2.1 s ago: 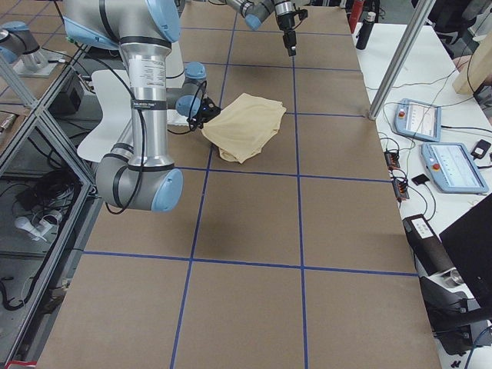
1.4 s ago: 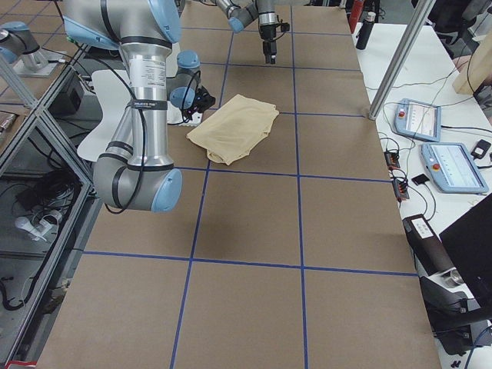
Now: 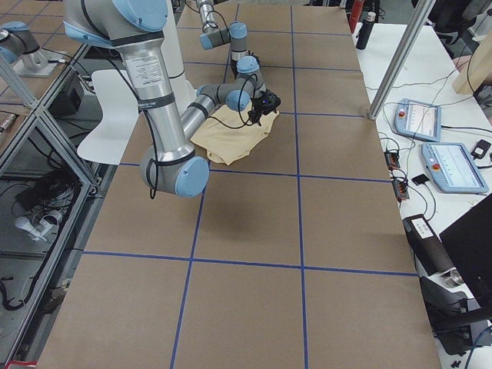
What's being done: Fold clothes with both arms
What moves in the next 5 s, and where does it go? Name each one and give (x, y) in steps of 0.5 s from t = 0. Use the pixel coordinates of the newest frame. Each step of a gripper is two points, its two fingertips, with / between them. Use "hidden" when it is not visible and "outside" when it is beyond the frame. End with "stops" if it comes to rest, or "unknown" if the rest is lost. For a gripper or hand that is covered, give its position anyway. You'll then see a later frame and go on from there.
pale yellow shirt: (234, 128) (234, 128) (234, 128) (234, 128) (234, 128) (249, 121) (267, 113) stops
robot's left gripper: (240, 92)/(242, 97) (240, 93)/(242, 98) (240, 95)/(242, 99) (239, 96)/(241, 99) (242, 96)/(242, 96) (266, 90)/(266, 90) (300, 91)/(301, 91) (311, 82)/(314, 85) stops
robot's right gripper: (275, 114)/(261, 125) (276, 116)/(261, 127) (276, 116)/(261, 128) (276, 117)/(262, 129) (277, 120)/(263, 131) (277, 122)/(263, 133) (276, 121)/(261, 133) (261, 111)/(247, 122) (243, 114)/(229, 124) (241, 118)/(227, 128) (240, 122)/(227, 131)

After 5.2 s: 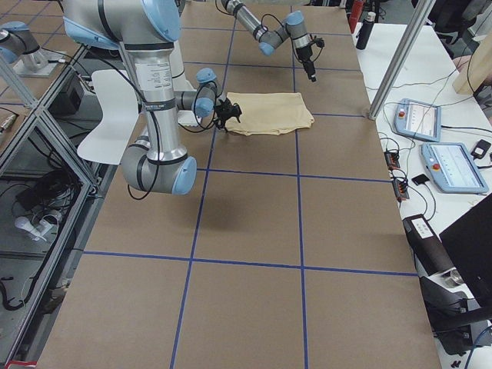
robot's left gripper: (312, 80)/(314, 82) (312, 80)/(314, 82) (301, 74)/(304, 75) (265, 70)/(269, 68) (235, 82)/(241, 81) (227, 90)/(232, 90) (224, 94)/(229, 94) (225, 95)/(228, 96) (226, 96)/(227, 96) (226, 91)/(226, 91) (231, 74)/(231, 74)
robot's right gripper: (239, 123)/(228, 131) (234, 126)/(233, 127) (234, 123)/(233, 124) (232, 124)/(231, 124) (231, 123)/(230, 124) (231, 123)/(230, 124) (231, 123)/(230, 124) (231, 123)/(230, 124) (231, 123)/(230, 124) (230, 121)/(230, 122) (239, 107)/(238, 107)

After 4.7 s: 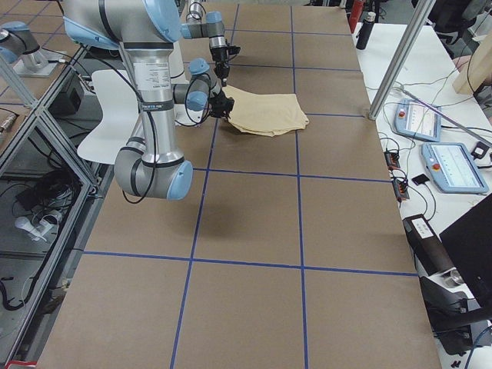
pale yellow shirt: (265, 112) (270, 113) (275, 113) (279, 113) stops
robot's left gripper: (224, 84)/(224, 84) (243, 73)/(243, 73) (274, 76)/(275, 76) (288, 83)/(288, 83) (296, 85)/(298, 85) (299, 80)/(304, 81) (298, 68)/(298, 71) (298, 42)/(295, 46) (296, 11)/(291, 15) outside outside
robot's right gripper: (229, 116)/(228, 117) (251, 105)/(250, 105) (279, 107)/(279, 107) (293, 117)/(292, 117) (314, 114)/(309, 117) (327, 108)/(315, 118) (332, 122)/(322, 136) (331, 155)/(325, 173) (304, 190)/(300, 212) (271, 215)/(269, 239) (261, 223)/(261, 248)

